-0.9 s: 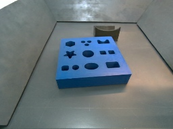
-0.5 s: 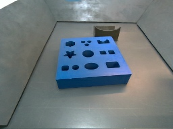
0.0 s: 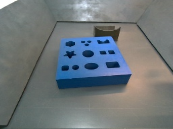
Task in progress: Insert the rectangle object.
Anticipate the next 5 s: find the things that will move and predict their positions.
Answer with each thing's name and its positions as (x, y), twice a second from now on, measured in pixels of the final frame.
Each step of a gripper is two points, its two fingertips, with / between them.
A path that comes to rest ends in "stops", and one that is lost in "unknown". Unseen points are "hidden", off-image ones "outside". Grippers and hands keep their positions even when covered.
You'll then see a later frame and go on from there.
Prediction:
light blue rectangular peg: hidden (82, 0) (87, 4) (91, 8) (98, 16) (108, 27) (117, 37) (116, 45) (116, 50) (117, 52) (116, 52)
gripper: outside outside outside outside (107, 8)/(95, 4) (118, 20)/(107, 15) (121, 39)/(114, 32) (119, 48)/(114, 41) (120, 53)/(116, 46) (120, 55)/(116, 47) (116, 57)/(112, 49)

